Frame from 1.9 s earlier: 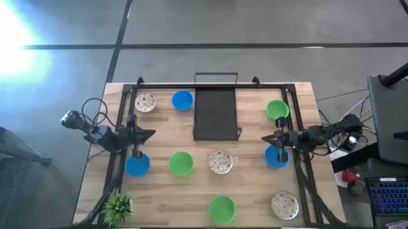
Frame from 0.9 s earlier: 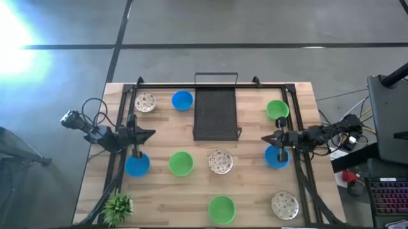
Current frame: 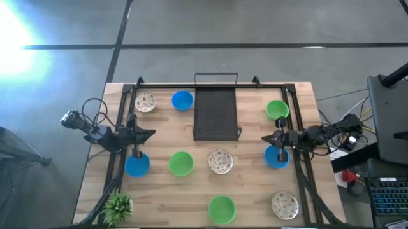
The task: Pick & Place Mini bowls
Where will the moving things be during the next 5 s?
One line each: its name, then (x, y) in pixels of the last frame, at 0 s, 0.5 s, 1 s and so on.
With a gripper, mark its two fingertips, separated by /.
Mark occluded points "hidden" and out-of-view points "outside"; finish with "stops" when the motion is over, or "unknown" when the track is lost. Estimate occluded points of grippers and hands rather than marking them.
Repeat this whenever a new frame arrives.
robot's left gripper: (156, 133)/(156, 133) (156, 133)/(156, 133) (156, 133)/(156, 133) (156, 133)/(156, 133) (147, 117)/(147, 117) (144, 105)/(144, 105) (149, 105)/(149, 105) (168, 115)/(168, 115) (168, 109)/(168, 109) (166, 107)/(166, 107) (165, 104)/(165, 104)
robot's right gripper: (262, 138)/(262, 138) (262, 138)/(262, 138) (265, 135)/(265, 135) (267, 133)/(267, 133) (268, 132)/(268, 132) (268, 130)/(268, 130) stops

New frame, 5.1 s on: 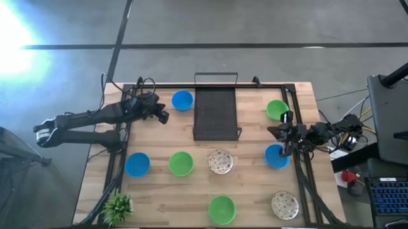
robot's left gripper: (165, 104)/(165, 104) (159, 101)/(159, 101) (154, 101)/(158, 103) (152, 103)/(157, 104) (154, 103)/(158, 105) (155, 102)/(160, 104) (154, 105)/(158, 107) (154, 106)/(159, 107) (155, 106)/(156, 106) (156, 107)/(156, 107) (162, 105)/(162, 105)

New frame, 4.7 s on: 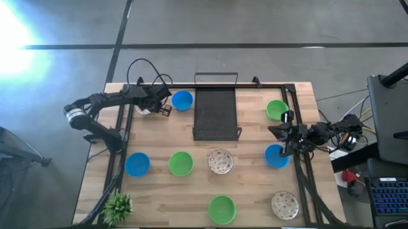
small floral-patterned bowl: (145, 104) (148, 99) (151, 94) (157, 90) (170, 89) (181, 89) hidden hidden hidden hidden hidden
robot's left gripper: (157, 107)/(157, 107) (161, 104)/(161, 104) (164, 98)/(164, 98) (167, 95)/(167, 95) (180, 95)/(180, 95) (199, 97)/(199, 97) (212, 100)/(212, 100) (216, 101)/(216, 101) stops

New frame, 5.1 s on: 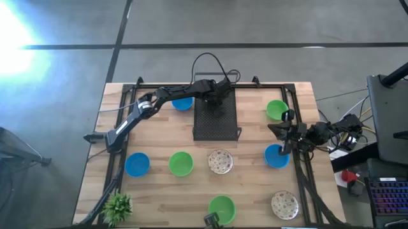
robot's left gripper: (218, 101)/(218, 102) (220, 100)/(220, 100) (220, 100)/(220, 100) (219, 99)/(220, 101) (216, 97)/(217, 99) (216, 96)/(217, 98) (217, 97)/(218, 99) (218, 96)/(219, 98) (217, 92)/(218, 94) (214, 96)/(215, 99) (199, 94)/(201, 97)
robot's right gripper: (268, 125)/(268, 125) (268, 125)/(268, 125) (268, 125)/(268, 125) (268, 126)/(268, 125) (268, 126)/(268, 125) (268, 126)/(268, 125) (268, 126)/(268, 125) (268, 125)/(268, 125) (269, 120)/(269, 120) (276, 108)/(276, 108) (275, 113)/(275, 113)

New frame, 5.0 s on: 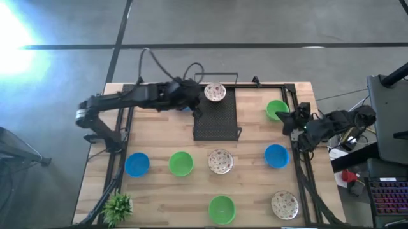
small green bowl: (277, 110) (277, 110) (277, 110) (277, 110) (277, 110) (277, 110) (278, 110) (271, 102) (247, 99) (226, 103) (219, 109)
robot's left gripper: (199, 94)/(201, 97) (192, 96)/(194, 99) stops
robot's right gripper: (275, 113)/(275, 113) (270, 125)/(270, 125) (267, 123)/(267, 123) (268, 117)/(268, 117) (266, 113)/(269, 113) (266, 113)/(270, 113) (267, 115)/(267, 115) (261, 106)/(261, 106) (236, 104)/(236, 104) (219, 116)/(219, 116) (214, 122)/(214, 122)

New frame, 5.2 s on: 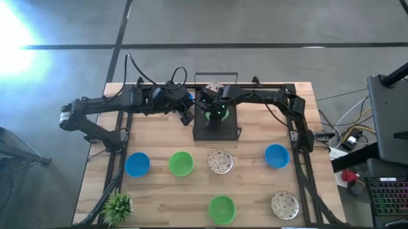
robot's left gripper: (192, 99)/(194, 101) (193, 98)/(194, 101) (193, 98)/(194, 101) (192, 99)/(194, 101) (193, 98)/(194, 101) (193, 99)/(194, 101) (192, 98)/(193, 101) (183, 101)/(185, 104) (175, 100)/(177, 102) (169, 101)/(171, 101) (171, 102)/(173, 102)
robot's right gripper: (213, 121)/(213, 121) (210, 120)/(210, 120) (210, 118)/(210, 118) (210, 118)/(210, 118) (209, 117)/(209, 117) (207, 118)/(209, 116) (207, 113)/(209, 111) (212, 98)/(213, 96) (221, 94)/(223, 92) stops

